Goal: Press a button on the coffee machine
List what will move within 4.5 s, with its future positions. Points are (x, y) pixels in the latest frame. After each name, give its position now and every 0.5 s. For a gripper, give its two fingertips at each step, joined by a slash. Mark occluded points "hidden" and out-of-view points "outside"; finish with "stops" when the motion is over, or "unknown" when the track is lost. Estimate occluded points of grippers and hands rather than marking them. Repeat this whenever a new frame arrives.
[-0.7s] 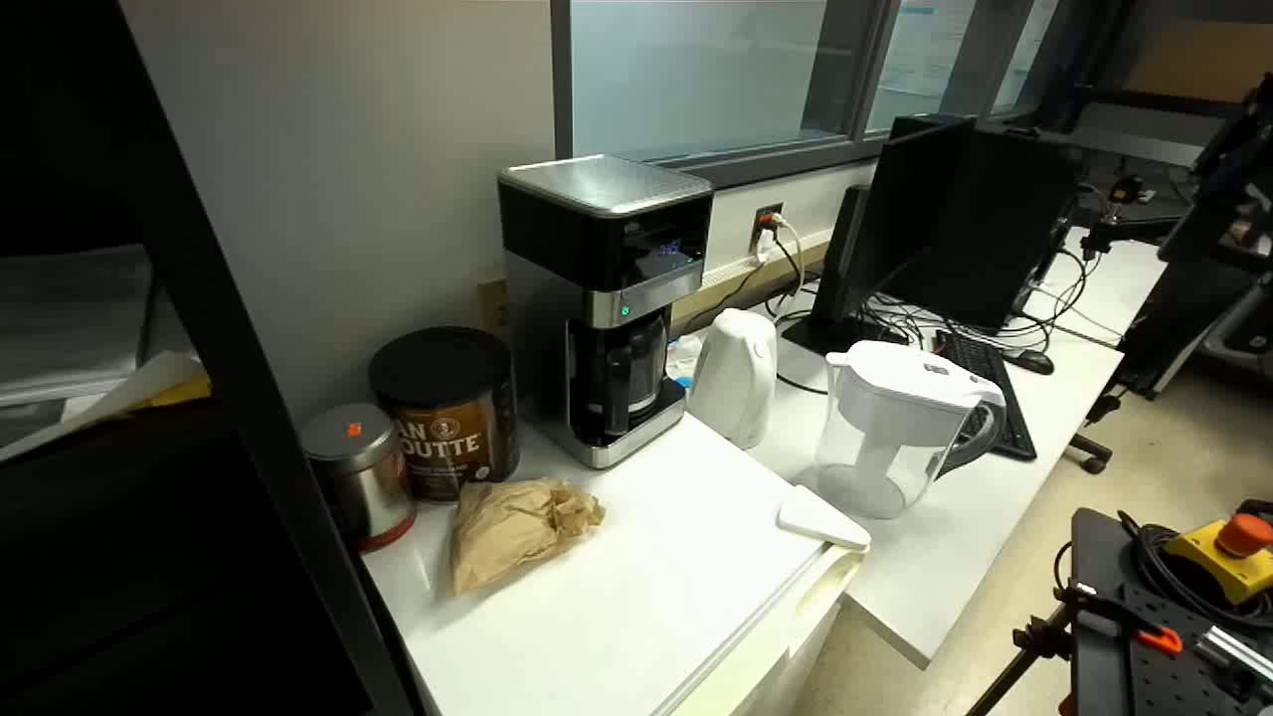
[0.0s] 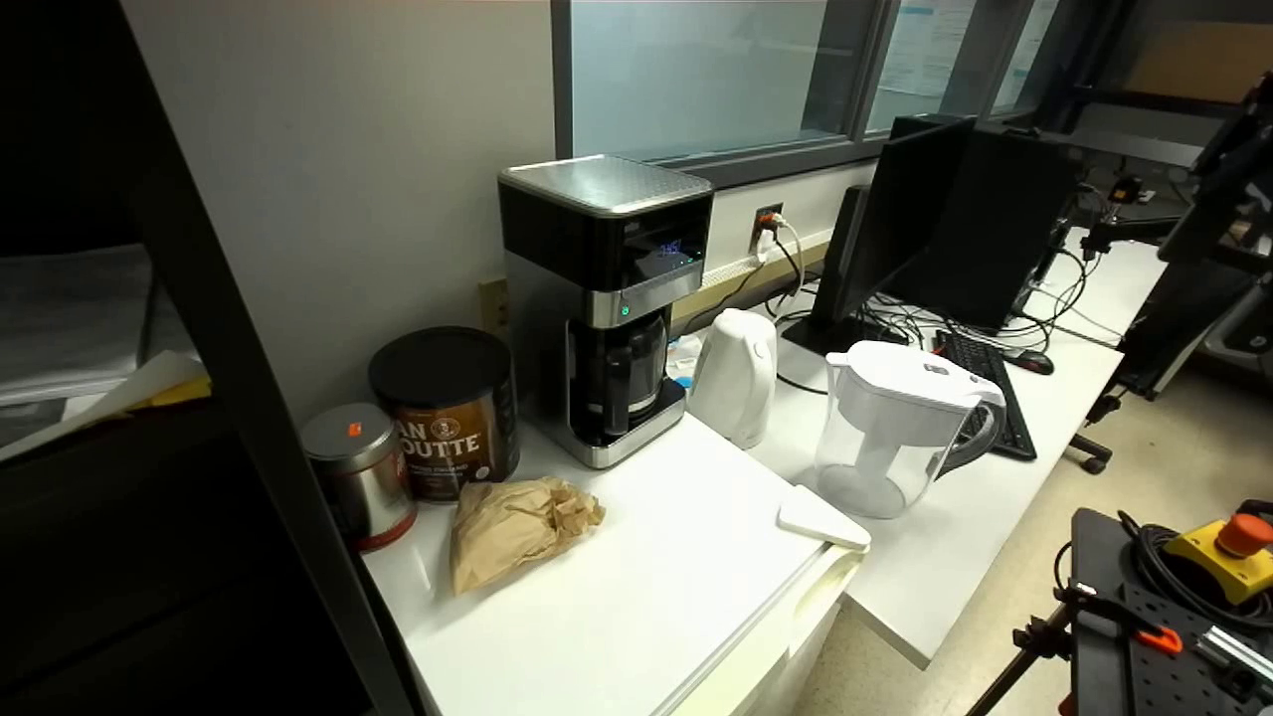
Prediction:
gripper: (1171, 257)/(1212, 337) (1087, 252)/(1108, 329) (948, 270)/(951, 317) (856, 257)/(855, 263) (803, 260)/(802, 263) (754, 265)/(753, 267) (716, 269)/(715, 271) (695, 270)/(694, 273) (693, 272)/(692, 274) (692, 281)/(692, 283)

